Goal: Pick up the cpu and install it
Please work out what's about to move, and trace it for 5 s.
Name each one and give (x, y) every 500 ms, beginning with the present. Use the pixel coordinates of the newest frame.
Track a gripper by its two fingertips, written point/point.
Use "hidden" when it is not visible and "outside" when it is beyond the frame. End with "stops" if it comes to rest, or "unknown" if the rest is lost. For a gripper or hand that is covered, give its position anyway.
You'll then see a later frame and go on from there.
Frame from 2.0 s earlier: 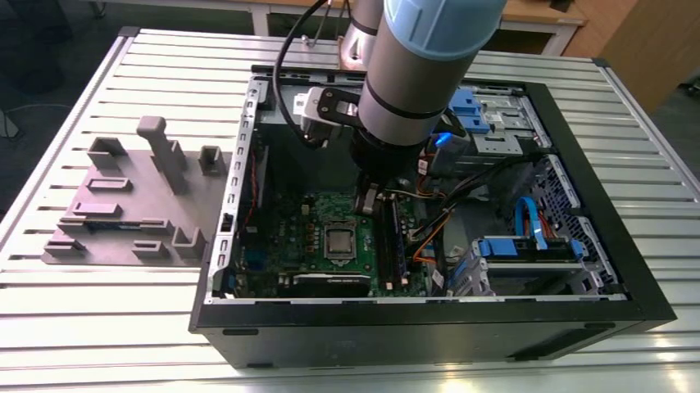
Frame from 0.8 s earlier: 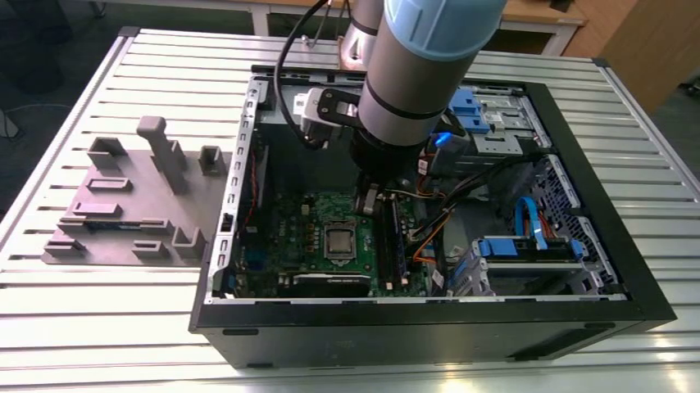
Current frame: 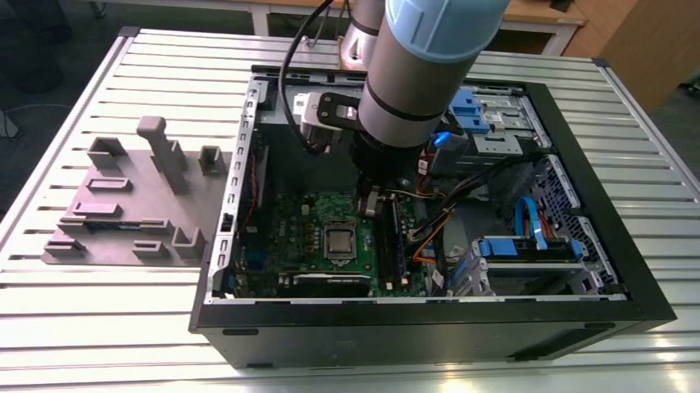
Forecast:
gripper: (362, 206)/(362, 206) (362, 207)/(362, 207) (363, 208)/(363, 208) (363, 208)/(363, 209) (363, 210)/(363, 211) (363, 213)/(363, 214) (363, 217)/(363, 217) (363, 219)/(363, 219) (363, 222)/(363, 222) stops

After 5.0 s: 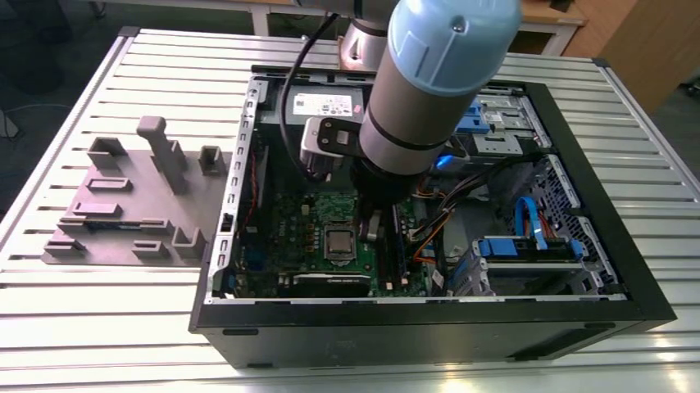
gripper: (363, 226)/(363, 227) (363, 229)/(363, 229) (363, 231)/(363, 231) (363, 234)/(363, 235) (363, 236)/(363, 236) stops

